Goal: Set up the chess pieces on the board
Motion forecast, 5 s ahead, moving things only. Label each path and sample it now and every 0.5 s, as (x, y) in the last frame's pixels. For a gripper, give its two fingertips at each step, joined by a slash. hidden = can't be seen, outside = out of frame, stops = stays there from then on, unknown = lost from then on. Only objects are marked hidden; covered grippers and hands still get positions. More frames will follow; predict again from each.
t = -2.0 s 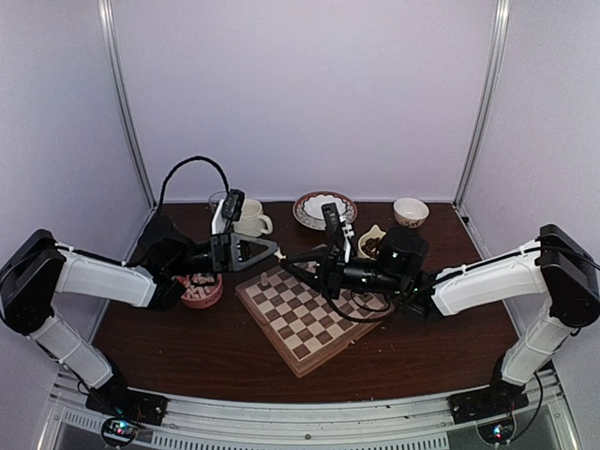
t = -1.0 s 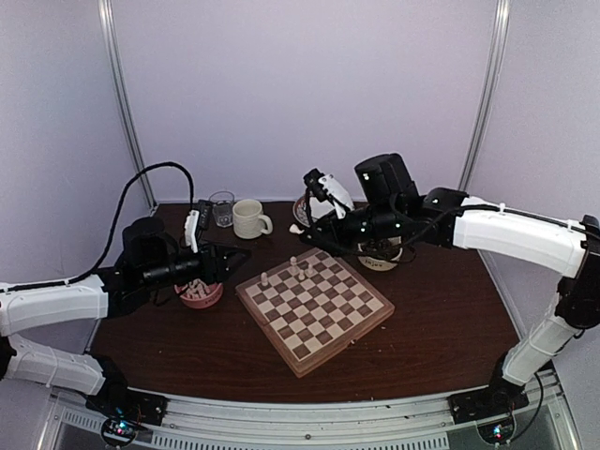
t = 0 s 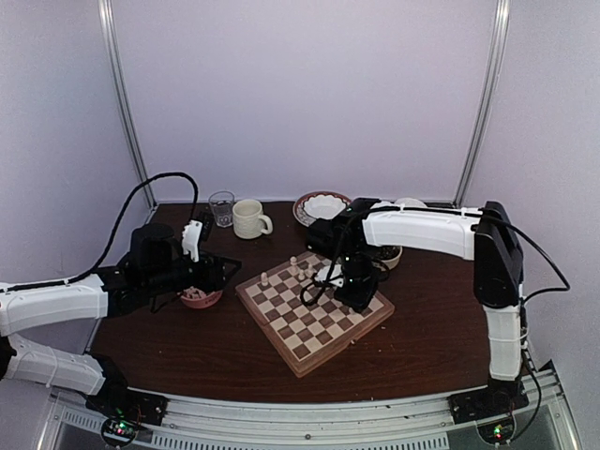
white chess piece: hidden hidden (348, 310) (348, 310) (348, 310) (348, 310) (348, 310) hidden hidden hidden (311, 251)
robot's right gripper: (360, 309)/(362, 306) (352, 311)/(357, 301) (348, 311)/(358, 294) (347, 308)/(361, 293) (345, 295)/(356, 286) (343, 301)/(353, 294) (345, 303)/(353, 297) (346, 304)/(351, 300) (346, 303)/(349, 301) (337, 283)/(340, 281) (311, 240)/(314, 238)

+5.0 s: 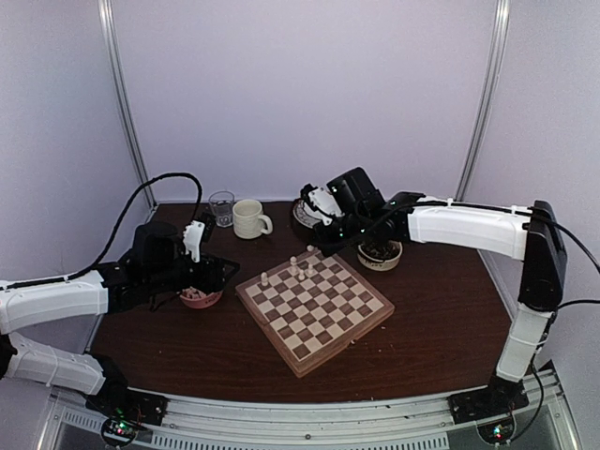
white chess piece: (311, 250) (307, 256) (303, 259) stops
robot's left gripper: (221, 260)/(238, 266) (221, 261)/(238, 267) (222, 260)/(239, 266) (222, 259)/(239, 265) (222, 259)/(239, 265) (222, 260)/(239, 266) (222, 261)/(239, 267) (222, 261)/(239, 267) (219, 259)/(237, 265) (207, 265)/(219, 267) (205, 270)/(214, 272)
robot's right gripper: (312, 239)/(315, 237) (307, 246)/(310, 244) (303, 248)/(306, 247) (303, 253)/(306, 251) (303, 257)/(306, 255) (303, 258)/(306, 257) (301, 257)/(304, 255) (300, 258)/(306, 254) (300, 257)/(306, 253) (306, 237)/(314, 233) (318, 279)/(327, 273)

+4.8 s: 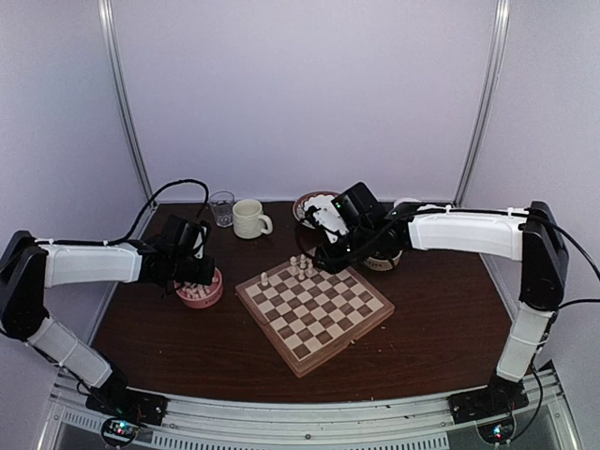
robot's left gripper: (205, 269)/(213, 270) (202, 270)/(213, 273) (205, 277)/(217, 281) (204, 279)/(212, 281) (201, 270)/(207, 271) (201, 278)/(210, 280) (197, 276)/(204, 277) (199, 275)/(203, 276) (189, 262)/(193, 262) (192, 256)/(197, 257) (211, 252)/(214, 253)
robot's right gripper: (313, 265)/(322, 259) (317, 274)/(325, 268) (319, 270)/(327, 264) (320, 270)/(328, 265) (320, 270)/(327, 264) (320, 270)/(328, 265) (320, 270)/(328, 265) (320, 271)/(328, 266) (321, 266)/(328, 261) (315, 270)/(323, 264) (308, 277)/(315, 270)

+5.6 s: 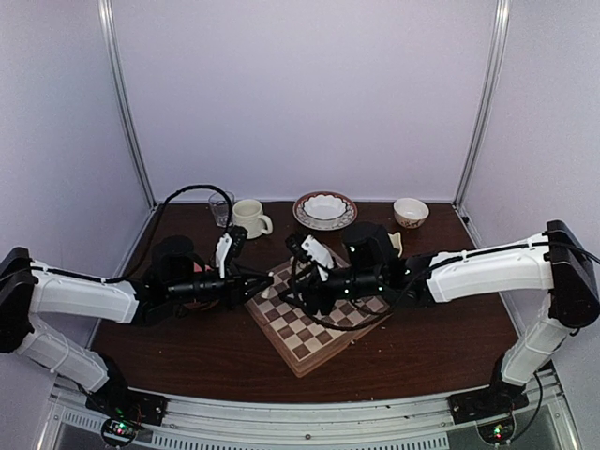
white chess piece: (268, 286) (273, 293) hidden hidden hidden (290, 304) (290, 305) hidden hidden (292, 315) (292, 315)
robot's left gripper: (270, 278)/(272, 280) (278, 279)/(280, 282) (281, 281)/(283, 284) (282, 280)/(284, 284) (279, 277)/(287, 287) (245, 257)/(262, 267) (239, 268)/(257, 277) stops
robot's right gripper: (280, 296)/(289, 284) (273, 308)/(281, 297) (273, 299)/(278, 293) (277, 296)/(280, 292) (282, 292)/(286, 288) (286, 312)/(290, 308) (288, 316)/(293, 310) (285, 313)/(293, 303) (286, 305)/(292, 298) (286, 308)/(295, 299) (290, 307)/(294, 303)

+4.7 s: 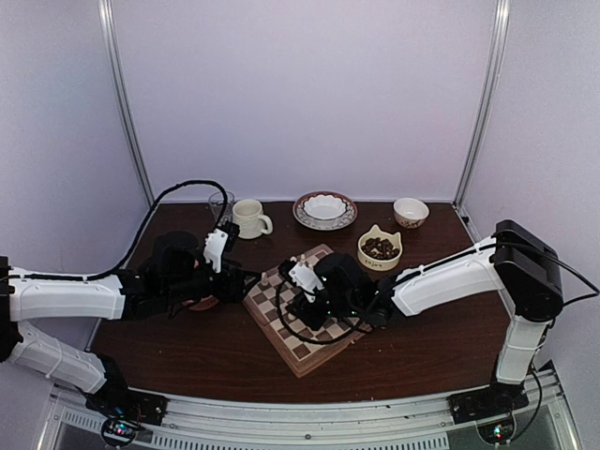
white chess piece: (292, 315) (292, 315) (287, 280) (282, 275) hidden hidden hidden hidden (283, 270) stops
robot's left gripper: (242, 267)/(260, 277) (241, 269)/(259, 279) (227, 262)/(247, 270) (218, 264)/(240, 271) (217, 263)/(239, 269) (217, 265)/(239, 271) (217, 265)/(239, 272) (218, 265)/(239, 272) (208, 266)/(229, 269) (206, 273)/(219, 274) (205, 286)/(216, 288)
robot's right gripper: (287, 309)/(295, 300) (291, 307)/(295, 303) (287, 269)/(292, 265) (282, 263)/(286, 259) (280, 264)/(284, 261) (282, 265)/(286, 262) (281, 266)/(285, 262) (278, 269)/(288, 261) (275, 252)/(286, 243) (291, 254)/(302, 245) (307, 269)/(318, 259)

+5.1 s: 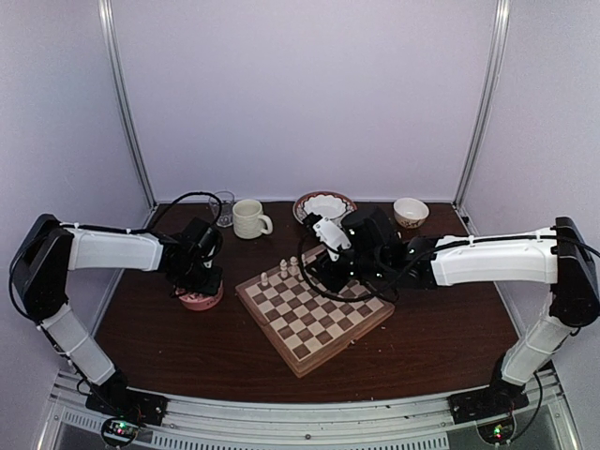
white chess piece: hidden hidden hidden hidden (216, 291) (261, 303) (288, 316) hidden (288, 317) stops
robot's left gripper: (207, 286)/(217, 288) (209, 288)/(216, 289) (209, 286)/(212, 287) (211, 277)/(213, 277) (218, 274)/(220, 274) (266, 297)/(268, 298) (295, 304)/(297, 306) (288, 308)/(298, 316) (279, 288)/(292, 299) (260, 309)/(269, 318) (260, 307)/(270, 315)
robot's right gripper: (307, 268)/(318, 259) (307, 267)/(318, 258) (307, 267)/(318, 258) (307, 265)/(318, 256) (308, 268)/(319, 258) (310, 269)/(322, 260) (325, 254)/(338, 246) (333, 253)/(346, 246) (318, 273)/(328, 265) (292, 309)/(300, 299) (290, 314)/(297, 306)

